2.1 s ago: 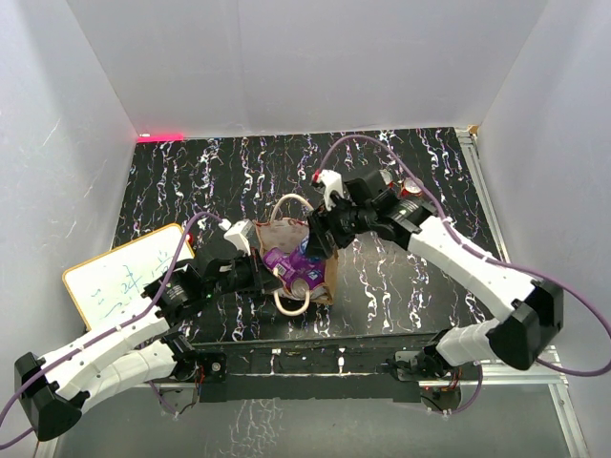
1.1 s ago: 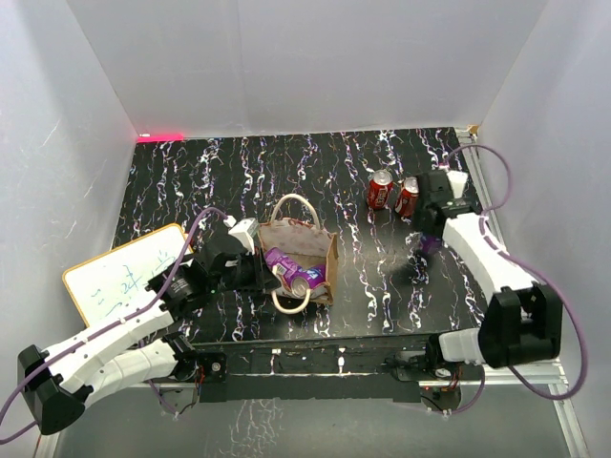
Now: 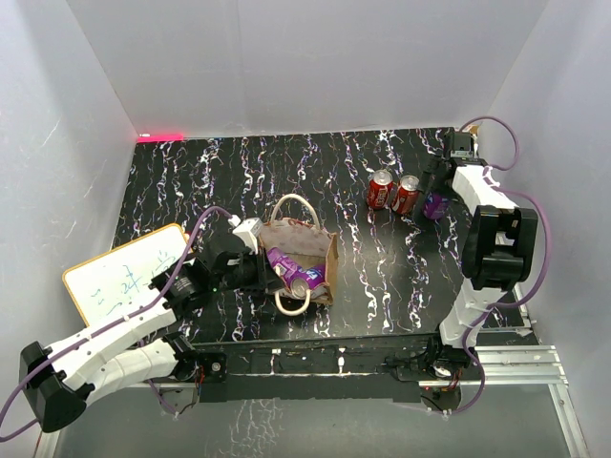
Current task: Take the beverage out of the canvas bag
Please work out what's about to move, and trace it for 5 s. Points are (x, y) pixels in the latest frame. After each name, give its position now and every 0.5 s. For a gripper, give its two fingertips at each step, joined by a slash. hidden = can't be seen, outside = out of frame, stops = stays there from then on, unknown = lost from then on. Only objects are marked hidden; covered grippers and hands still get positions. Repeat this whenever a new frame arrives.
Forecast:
purple soda can: (285, 270) (284, 270) (283, 270) (283, 270) (283, 270) hidden hidden (279, 256) (280, 252) (279, 239) (275, 244)
purple soda can: (308, 278) (308, 278) (308, 278) (308, 278) (306, 281) (305, 282) (303, 282) (303, 282) (303, 283) (299, 270) (298, 268)
robot's left gripper: (281, 282)/(283, 282) (274, 290)/(276, 290) (266, 300)/(268, 300) (264, 307)/(266, 307) (262, 311)/(264, 311) (262, 310)/(264, 310) (262, 309)/(264, 309) (261, 306)/(263, 306) (255, 298)/(270, 297) (250, 257)/(276, 251) (256, 250)/(279, 227)
robot's right gripper: (427, 192)/(458, 202) (420, 180)/(454, 191) (307, 243)/(328, 220) (287, 291)/(298, 260) (285, 278)/(298, 259) (274, 280)/(296, 259) (277, 278)/(294, 262) (275, 269)/(294, 253) (275, 269)/(295, 255) (272, 257)/(292, 241) (268, 258)/(286, 239)

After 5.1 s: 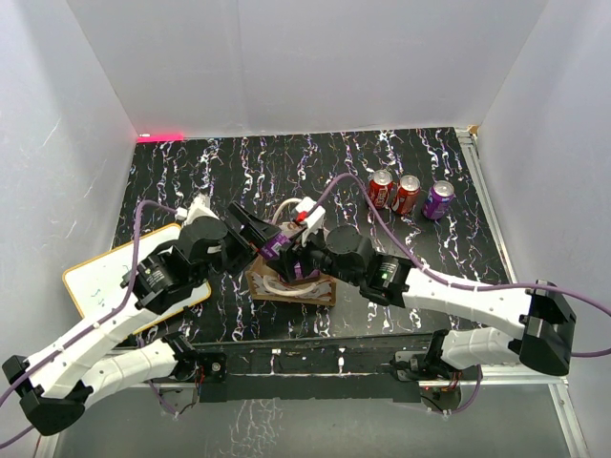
purple soda can: (275, 245) (277, 247) (279, 247) (282, 241) (285, 237) (285, 237) (285, 237) (306, 231) (337, 224) (378, 223) (380, 215)
robot's left gripper: (256, 251)/(278, 227) (269, 248)/(286, 228) (273, 249)/(287, 233) (279, 240)/(284, 220) (283, 240)/(280, 218) (284, 239)/(279, 217) (284, 240)/(279, 218) (280, 248)/(281, 220) (239, 242)/(257, 223) (233, 247)/(266, 238) (265, 262)/(293, 264)
robot's right gripper: (268, 258)/(286, 240) (270, 263)/(286, 243) (270, 266)/(290, 242) (269, 246)/(295, 228) (275, 240)/(291, 225) (271, 240)/(285, 228) (271, 240)/(281, 231) (279, 239)/(291, 232) (331, 222)/(354, 217) (373, 228)/(398, 226) (368, 219)/(391, 216)

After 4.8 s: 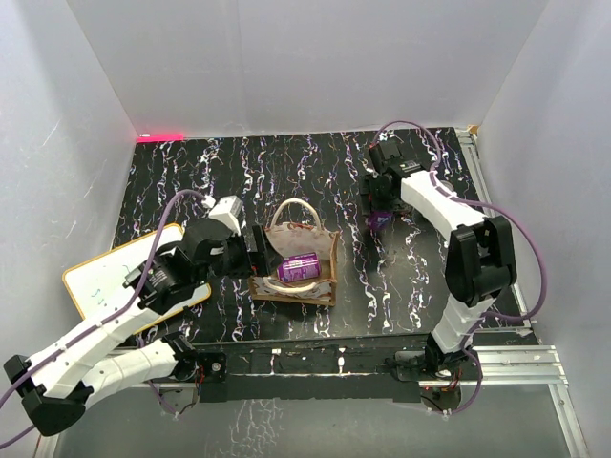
purple soda can: (298, 268) (298, 268) (298, 269) (297, 270) (297, 272) (300, 277) (301, 280) (300, 279) (299, 278) (295, 270) (289, 259)
robot's left gripper: (252, 259)/(283, 258) (285, 270)/(304, 276) (285, 297)/(295, 299) (282, 310)/(288, 311) (278, 322)/(283, 322) (276, 328)/(280, 328) (272, 332)/(276, 331) (267, 331)/(272, 330) (264, 329)/(269, 328) (264, 310)/(270, 309) (242, 287)/(251, 286)
robot's right gripper: (368, 215)/(392, 212) (370, 223)/(393, 219) (366, 206)/(399, 202) (293, 255)/(308, 220) (303, 279)/(300, 246) (300, 288)/(291, 256) (297, 297)/(288, 267) (289, 288)/(284, 263) (291, 289)/(289, 262) (290, 285)/(291, 259) (282, 268)/(288, 243)

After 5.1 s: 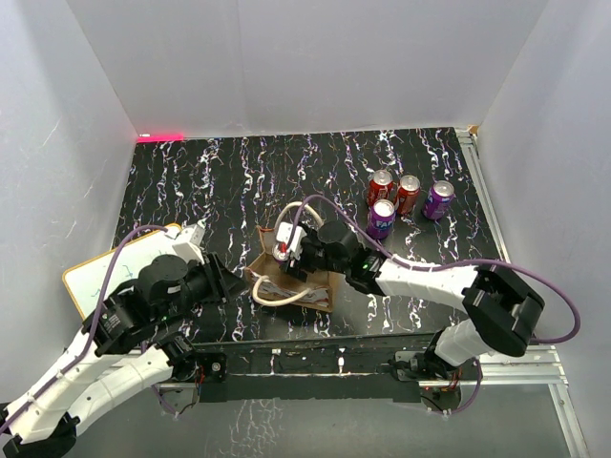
purple soda can: (288, 257) (296, 239) (317, 220) (368, 250) hidden (409, 228) stops
robot's left gripper: (239, 283)/(248, 282) (236, 278)/(248, 277) (235, 273)/(252, 272) (236, 270)/(258, 269) (228, 270)/(258, 269) (219, 272)/(250, 270) (218, 272)/(249, 270) (218, 272)/(249, 270) (230, 267)/(261, 265) (241, 220)/(277, 221) (144, 166)/(182, 166)
robot's right gripper: (280, 264)/(288, 239) (283, 246)/(295, 223) (307, 220)/(325, 196) (362, 257)/(386, 244) (402, 237)/(428, 234) (400, 221)/(424, 219) (398, 222)/(421, 218) (397, 216)/(430, 212) (382, 210)/(415, 202) (358, 193)/(391, 181) (482, 167)/(532, 153)

